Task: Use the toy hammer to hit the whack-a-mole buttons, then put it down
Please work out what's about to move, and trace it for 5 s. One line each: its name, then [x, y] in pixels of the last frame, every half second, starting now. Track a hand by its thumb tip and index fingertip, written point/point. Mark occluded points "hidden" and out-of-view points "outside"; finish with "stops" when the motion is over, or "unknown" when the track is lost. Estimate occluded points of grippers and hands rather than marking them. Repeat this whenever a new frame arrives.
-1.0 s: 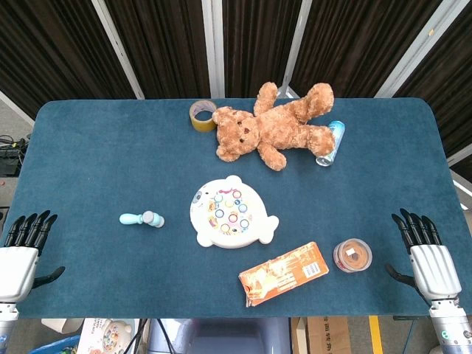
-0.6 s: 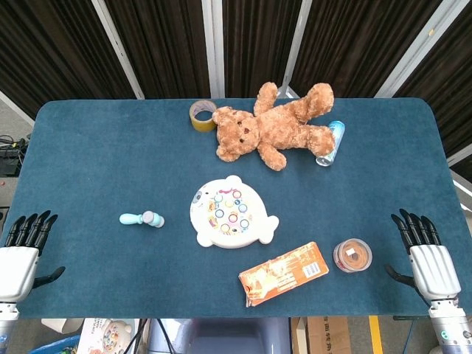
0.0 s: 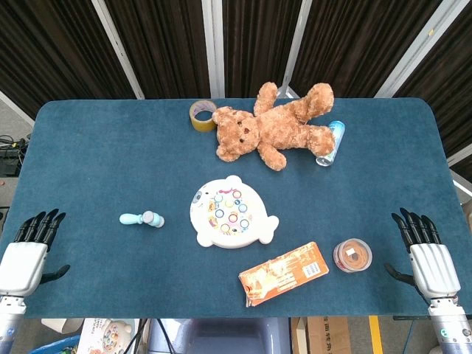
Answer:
light blue toy hammer: [143, 219] [143, 219] [143, 219] [143, 219] [143, 219] [144, 218] [150, 211] [174, 200] [208, 195] stops
left robot hand: [69, 265]/[65, 214] [99, 235]/[102, 206] [136, 226]/[138, 204] [143, 223]/[146, 204] [145, 224]/[149, 206] [147, 223]/[151, 206] [152, 218]/[156, 202] [176, 207]/[181, 189] [209, 201]/[217, 181] stops

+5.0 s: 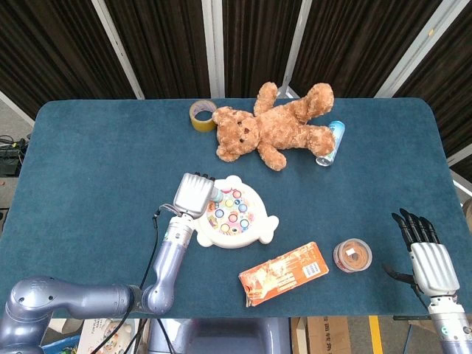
light blue toy hammer: [205, 192] [206, 194] [214, 194] [215, 195] [212, 198] [213, 198] [201, 195] [168, 199] [152, 212] [154, 221] [153, 227]
left robot hand: [208, 198]/[215, 179] [209, 200]/[216, 181] [218, 200]/[225, 181] [219, 201]/[227, 182] [218, 204]/[227, 185] [221, 204]/[230, 186] [205, 200]/[213, 181] [169, 206]/[176, 187] [153, 219]/[160, 201] [155, 226]/[162, 204] [153, 231]/[161, 203]

